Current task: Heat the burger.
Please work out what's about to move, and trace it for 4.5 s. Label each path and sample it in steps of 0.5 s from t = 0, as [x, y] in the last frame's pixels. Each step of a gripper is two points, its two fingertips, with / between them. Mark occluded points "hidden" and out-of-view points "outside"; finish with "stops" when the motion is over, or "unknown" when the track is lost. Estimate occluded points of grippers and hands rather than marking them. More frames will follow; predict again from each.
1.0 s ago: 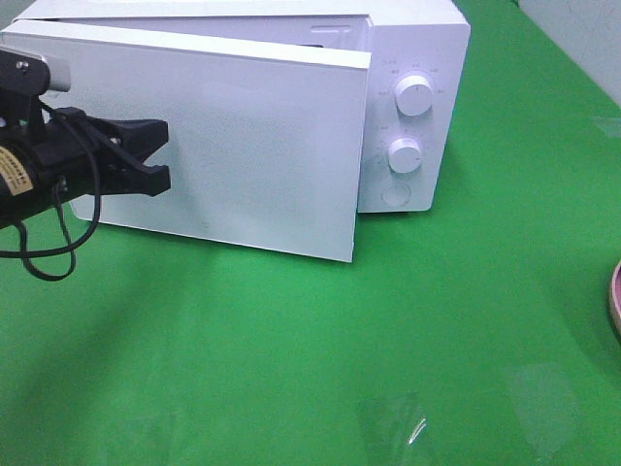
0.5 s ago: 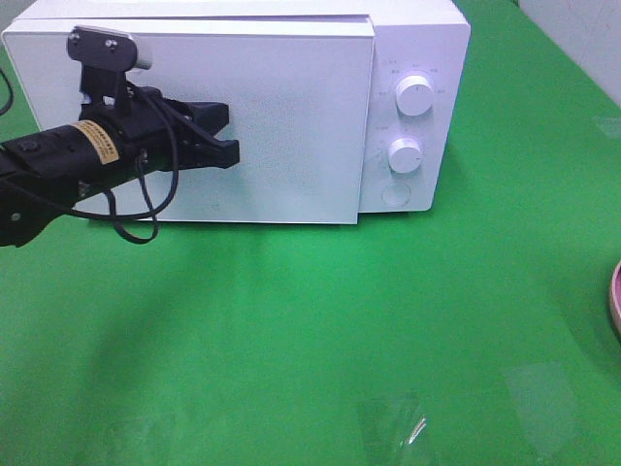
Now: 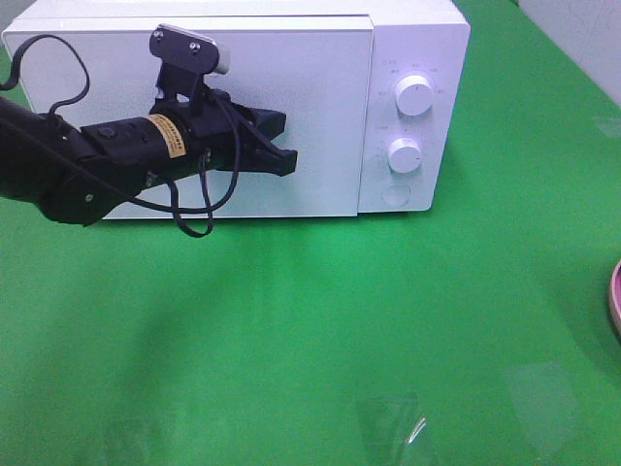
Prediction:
black robot gripper: [284, 121]/[295, 161] [298, 119]/[314, 153] [293, 152]/[308, 179] [253, 194]/[263, 220] [202, 217]/[209, 251] outside outside outside outside outside

